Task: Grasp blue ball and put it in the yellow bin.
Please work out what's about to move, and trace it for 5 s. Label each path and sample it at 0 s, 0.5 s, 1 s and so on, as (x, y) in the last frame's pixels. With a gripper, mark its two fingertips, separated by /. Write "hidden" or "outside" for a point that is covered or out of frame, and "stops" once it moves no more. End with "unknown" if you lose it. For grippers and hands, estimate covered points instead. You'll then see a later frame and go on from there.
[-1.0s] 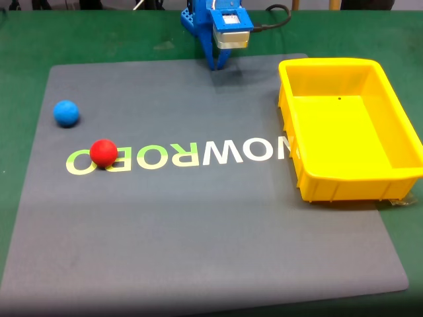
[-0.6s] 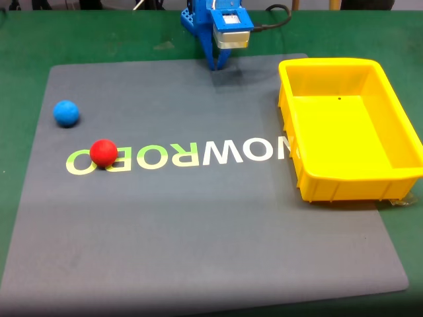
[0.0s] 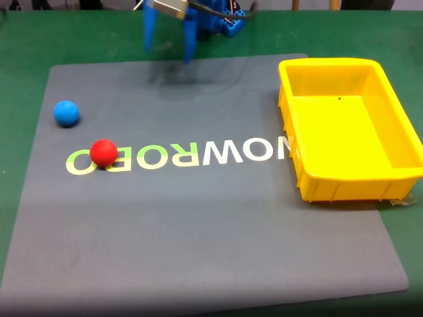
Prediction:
blue ball: (66, 113) (66, 113) (66, 113) (66, 113) (64, 112) (59, 111) (166, 86) (272, 60) (358, 47) (358, 78) (358, 110)
blue robot gripper: (147, 52)/(187, 63) (82, 57)/(122, 74) (67, 83)/(106, 100) (56, 101)/(94, 119) (50, 111)/(81, 126) (48, 114)/(68, 125) (155, 93)/(176, 99) (263, 72)/(285, 72) (341, 55)/(362, 50) (296, 53)/(312, 49) (251, 50)/(263, 48)

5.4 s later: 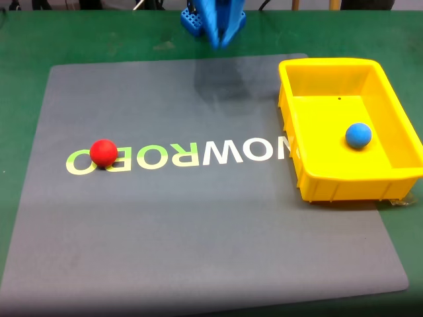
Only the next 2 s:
blue robot gripper: (215, 48)/(223, 47) (212, 61)/(219, 60) (209, 71)/(215, 70) stops

